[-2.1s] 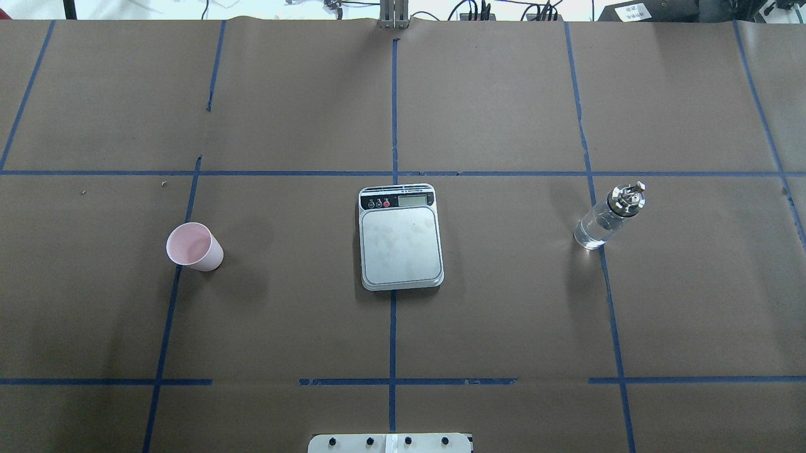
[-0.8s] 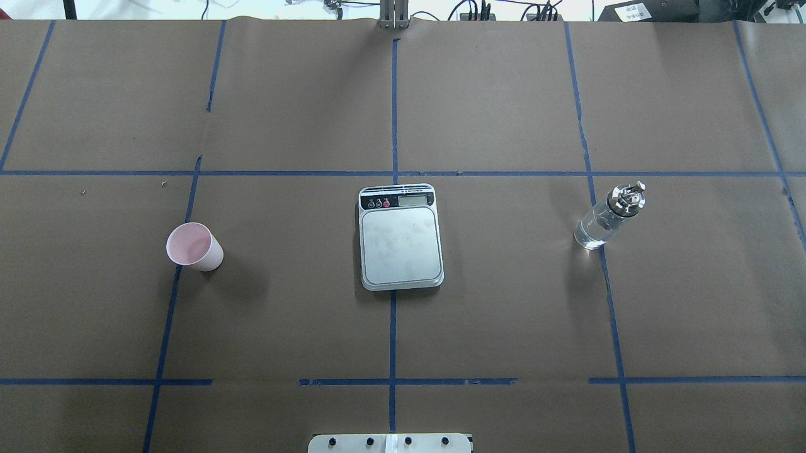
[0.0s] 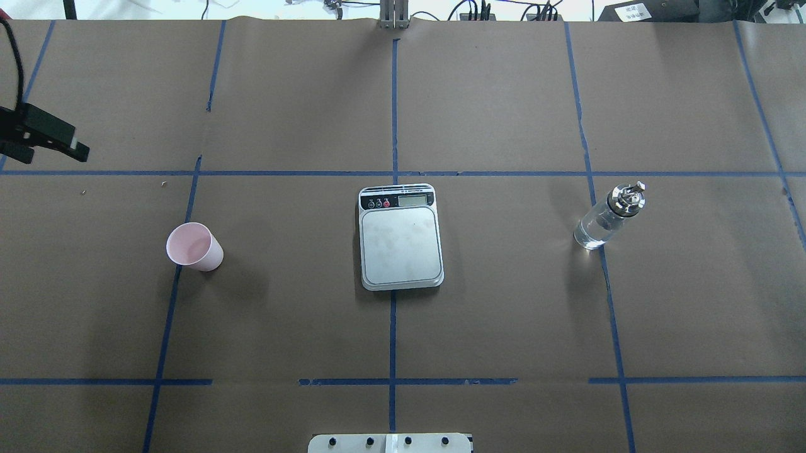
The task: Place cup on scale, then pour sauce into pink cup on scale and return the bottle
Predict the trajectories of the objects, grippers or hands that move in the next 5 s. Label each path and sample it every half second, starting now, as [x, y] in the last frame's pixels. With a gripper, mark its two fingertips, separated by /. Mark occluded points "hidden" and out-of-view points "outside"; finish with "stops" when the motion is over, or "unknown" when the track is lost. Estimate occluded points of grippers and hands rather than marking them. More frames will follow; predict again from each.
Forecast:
pink cup: [195, 247] [195, 247] [195, 247] [195, 247] [195, 247] [197, 249] [213, 244] [240, 235] [338, 210] [397, 217] [406, 223]
robot's left gripper: [32, 156]/[83, 155] [110, 204]/[163, 196] [143, 233]/[193, 221] [134, 247]/[183, 235] [143, 262]/[192, 251] [158, 267]/[198, 259] [182, 263]/[184, 263] [218, 245]/[220, 245] [317, 221]/[319, 220] [383, 226]/[384, 225] [390, 234]/[391, 233]

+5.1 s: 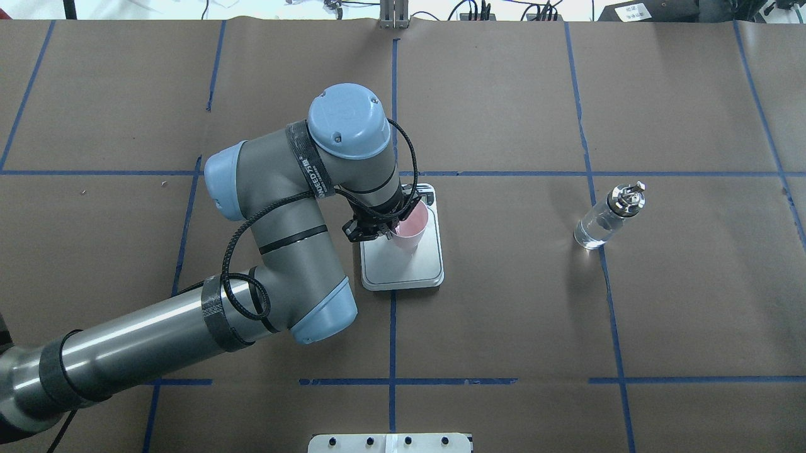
robot's left gripper: [389, 235]/[391, 234] [382, 238]/[383, 237] [370, 244]/[394, 231] [341, 244]/[392, 220] [296, 232]/[353, 210] [214, 211]/[276, 196] [115, 167]/[182, 164] outside/[52, 153] outside outside outside
robot's right gripper: outside outside outside outside outside [734, 210]/[794, 220] [665, 246]/[723, 254] [630, 252]/[686, 253] [623, 241]/[673, 239] [616, 242]/[667, 237] [594, 239]/[644, 231]

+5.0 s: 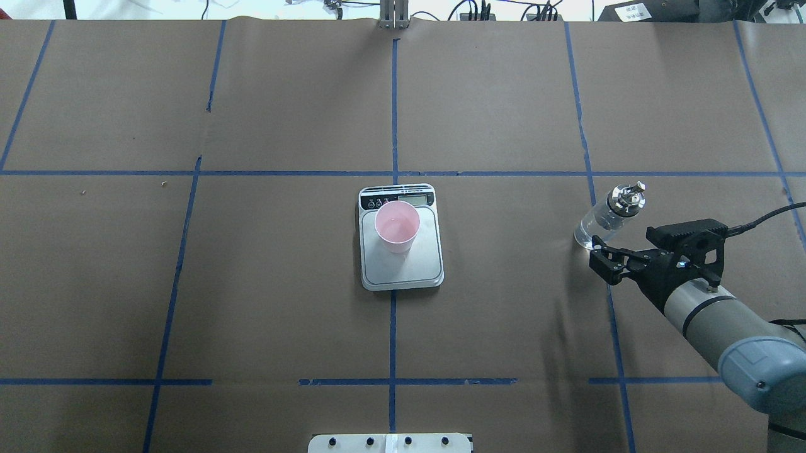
clear glass bottle with metal spout: [608, 218] [608, 218] [608, 218] [609, 217] [609, 215] [601, 204] [572, 177] [530, 150] stops
robot's right gripper: [594, 239]/[644, 231] [591, 242]/[640, 232] [577, 229]/[625, 218] [580, 220]/[629, 209] [582, 217]/[629, 208] [581, 203]/[615, 196] [551, 174]/[587, 166] [511, 154]/[550, 143] [497, 167]/[530, 143] [511, 167]/[531, 139] [514, 162]/[526, 132]

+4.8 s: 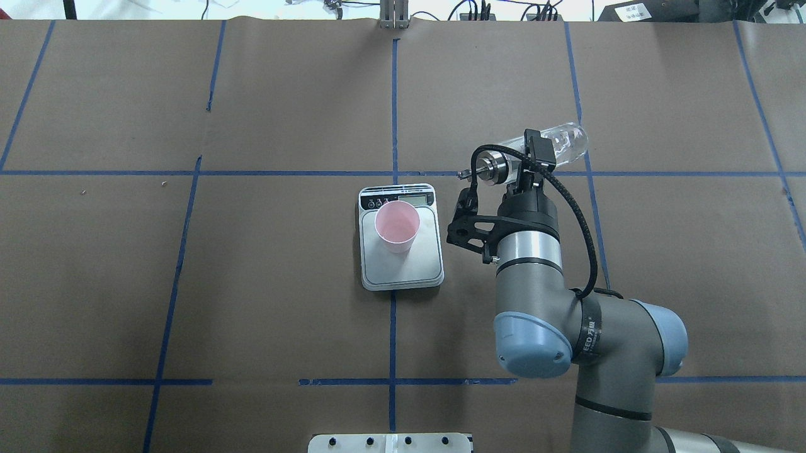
clear glass bottle with metal spout: [530, 152] [518, 159] [507, 165] [501, 167] [491, 163] [491, 157] [492, 154] [490, 156] [484, 161] [476, 167] [468, 171]
robot's right gripper: [515, 163]/[529, 133] [508, 168]/[516, 139] [495, 174]/[500, 148] [489, 175]/[491, 150] [480, 172]/[478, 149] [483, 165]/[476, 144] [485, 161]/[475, 142] [481, 164]/[474, 143] [475, 167]/[473, 145] [467, 174]/[473, 151] [458, 181]/[474, 158]

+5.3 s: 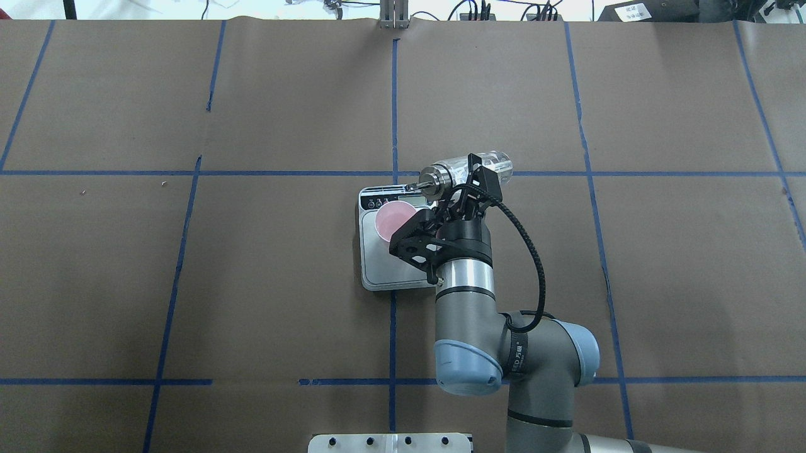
clear glass bottle with metal spout: [463, 174] [458, 174] [480, 168] [523, 165] [567, 169] [594, 180] [616, 191] [615, 196] [615, 200] stops
robot's right gripper: [449, 179]/[472, 157] [438, 173]/[472, 156] [461, 163]/[500, 153] [498, 160]/[536, 159] [549, 160]/[584, 165] [578, 169]/[613, 175] [598, 182]/[634, 187] [596, 188]/[631, 194] [597, 190]/[632, 196] stops

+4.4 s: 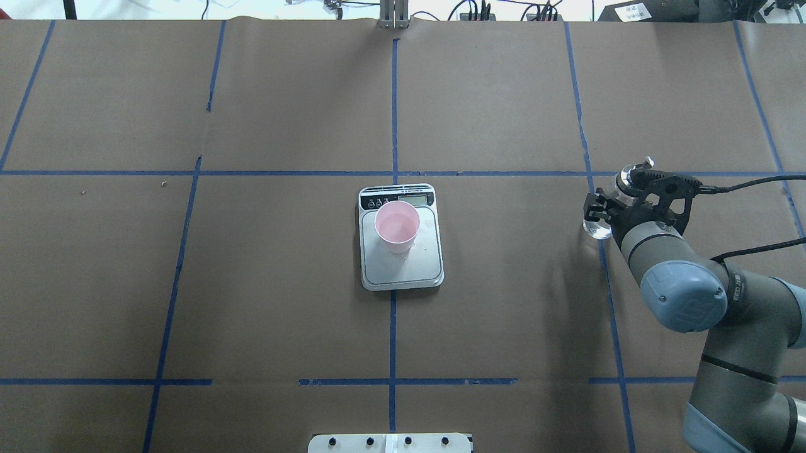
robot's right gripper: [597, 193]/[632, 198] [597, 195]/[632, 200] [598, 196]/[634, 201] [592, 196]/[641, 203] [590, 214]/[639, 221] [595, 246]/[648, 254] [599, 266]/[657, 276] [635, 244]/[700, 255] [744, 167]/outside outside outside

